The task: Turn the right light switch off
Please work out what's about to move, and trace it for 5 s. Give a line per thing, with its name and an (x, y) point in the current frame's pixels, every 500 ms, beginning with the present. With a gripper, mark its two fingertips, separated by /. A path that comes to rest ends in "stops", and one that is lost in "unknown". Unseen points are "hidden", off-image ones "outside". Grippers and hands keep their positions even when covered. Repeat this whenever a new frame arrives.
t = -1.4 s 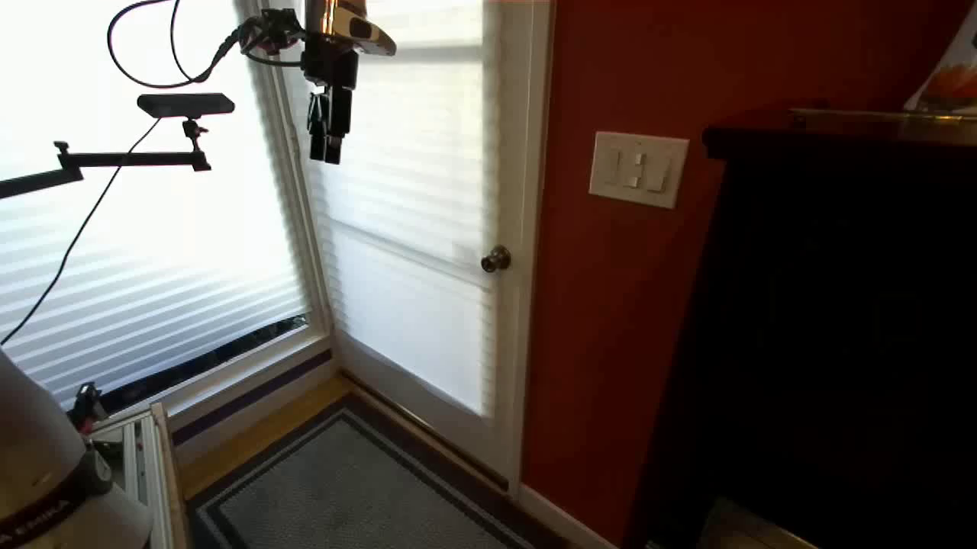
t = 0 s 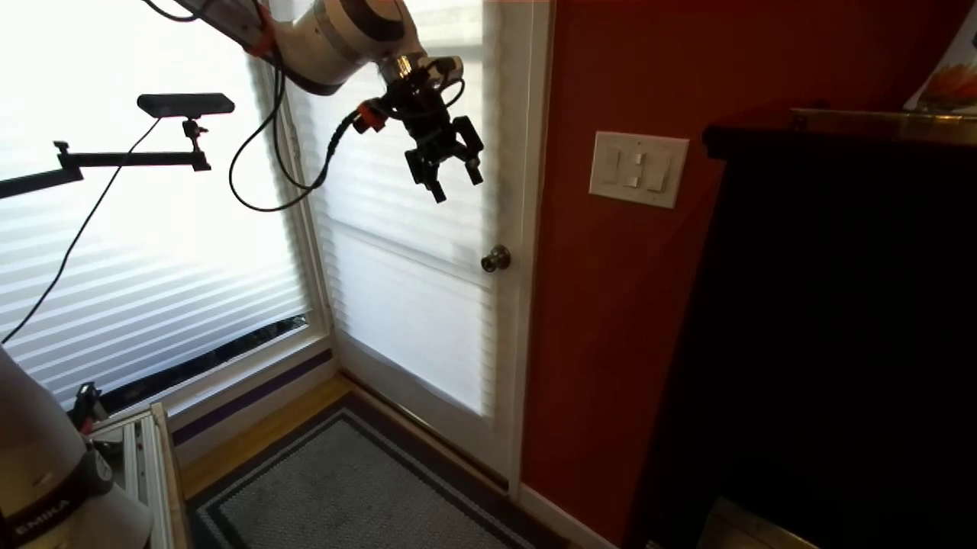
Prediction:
gripper: (478, 182)/(445, 199) (560, 168)/(522, 200) (568, 164)/(531, 197) (619, 131)/(588, 178) (645, 114)/(623, 169) (646, 115)/(625, 170) (660, 124)/(649, 168) (673, 149)/(670, 164) (663, 162)/(663, 162) (669, 166)/(669, 166) (664, 160)/(664, 160)

